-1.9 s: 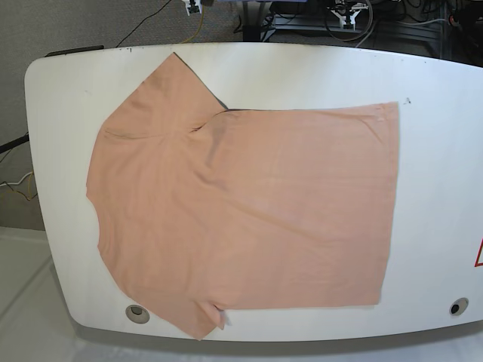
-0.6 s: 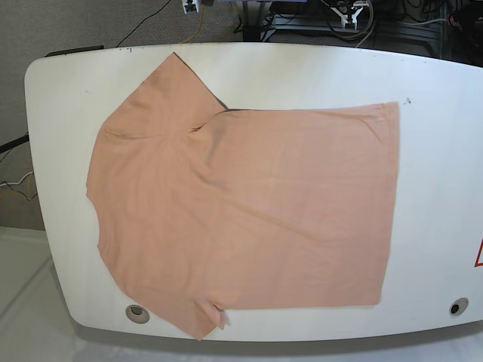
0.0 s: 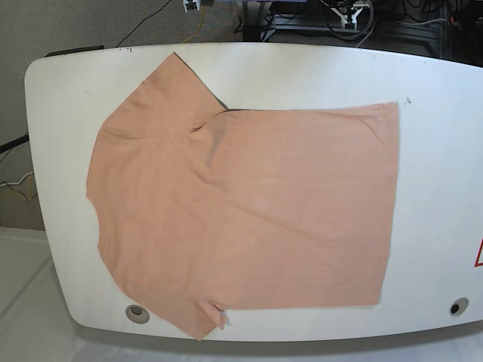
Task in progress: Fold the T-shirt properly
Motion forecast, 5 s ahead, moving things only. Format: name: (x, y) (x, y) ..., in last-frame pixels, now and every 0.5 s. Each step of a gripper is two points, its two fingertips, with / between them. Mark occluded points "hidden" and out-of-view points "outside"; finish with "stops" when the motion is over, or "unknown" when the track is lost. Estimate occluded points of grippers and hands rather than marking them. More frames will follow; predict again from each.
robot's left gripper: outside (338, 1)/(338, 1) outside outside outside (360, 3)/(359, 3) (362, 1)/(362, 1) (378, 11)/(377, 10) (385, 37)/(385, 37) (383, 49)/(382, 49) (390, 69)/(389, 69)
robot's right gripper: outside outside outside outside outside outside outside outside (131, 6)/(131, 6) (125, 30)/(125, 30) (121, 53)/(121, 53)

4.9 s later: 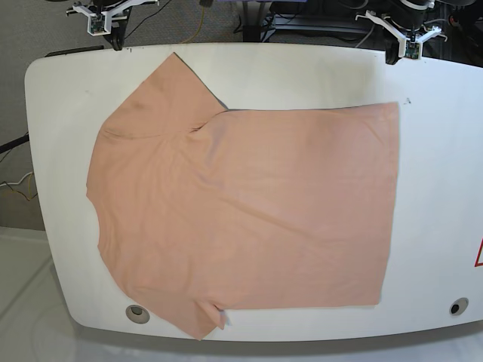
robot's left gripper: (391, 65)/(390, 64) (393, 76)/(388, 75) (387, 77)/(374, 72) (401, 89)/(384, 86) (402, 92)/(386, 90) (408, 102)/(392, 99) (429, 112)/(414, 113) (428, 116)/(413, 117) (422, 111)/(406, 112) (414, 96)/(398, 98) (431, 93)/(420, 100)
robot's right gripper: (119, 49)/(119, 49) (119, 68)/(119, 68) (115, 79)/(107, 78) (114, 86)/(103, 84) (99, 104)/(88, 100) (114, 100)/(104, 96) (116, 100)/(107, 97) (125, 106)/(117, 103) (132, 106)/(123, 104) stops

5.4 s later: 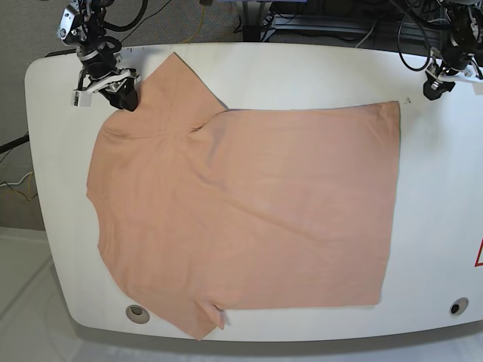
robot's left gripper: (443, 86)/(437, 96) (431, 93)/(422, 101) (408, 104)/(399, 111) (400, 99)/(392, 106) (394, 103)/(385, 110) (388, 110)/(388, 110) (384, 112)/(381, 114) (386, 112)/(386, 112) (392, 112)/(392, 112) (398, 119)/(391, 122) (402, 115)/(397, 117)

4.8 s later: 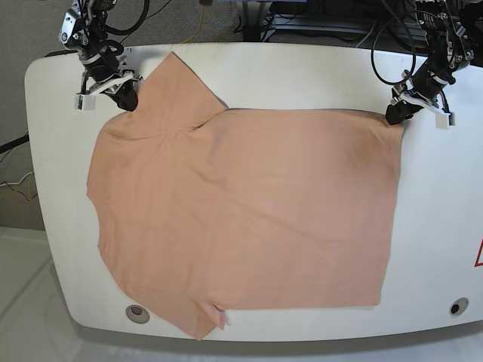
robot's left gripper: (403, 118)/(395, 121) (400, 106)/(395, 108) (399, 107)/(393, 109) (399, 107)/(399, 107) (408, 109)/(406, 109) (408, 110)/(397, 112) (413, 113)/(402, 115) (420, 113)/(400, 117) (420, 122)/(401, 127) (417, 121)/(406, 125) (407, 122)/(404, 123)

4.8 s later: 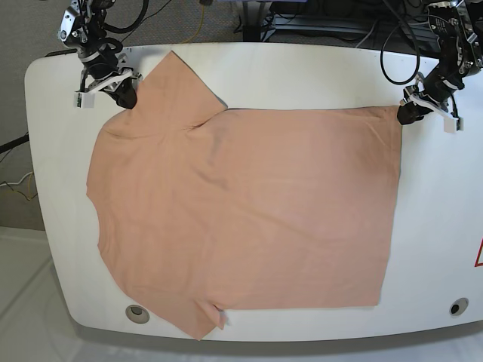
peach T-shirt: (235, 201) (235, 201) (235, 201) (235, 201) (227, 183) (217, 165) (214, 163) stops
robot's left gripper: (412, 121)/(405, 124) (403, 120)/(402, 120) (398, 114)/(398, 114) (403, 115)/(403, 115) (420, 108)/(420, 108) (413, 99)/(413, 98) (414, 104)/(413, 104) (420, 102)/(408, 100) (417, 100)/(402, 97) (404, 102)/(391, 98) (403, 94)/(387, 91)
robot's right gripper: (131, 106)/(131, 105) (131, 105)/(131, 105) (131, 105)/(131, 105) (132, 107)/(131, 107) (128, 94)/(128, 94) (104, 71)/(104, 71) (87, 90)/(87, 90) (89, 95)/(89, 95) stops

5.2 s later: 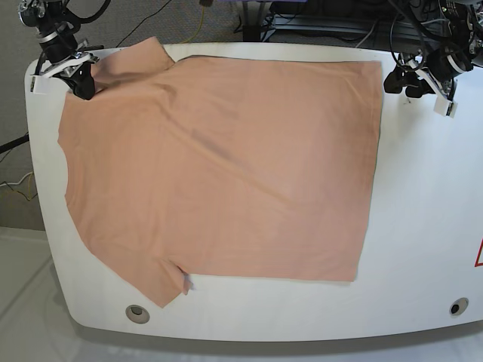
robot's left gripper: (407, 96)/(389, 92) (410, 99)/(389, 92) (378, 83)/(361, 78) (389, 84)/(371, 79) (405, 89)/(386, 84) (379, 76)/(364, 70) (392, 79)/(375, 72) (398, 80)/(374, 70) (393, 80)/(370, 70) (398, 71)/(374, 60) (395, 76)/(370, 65)

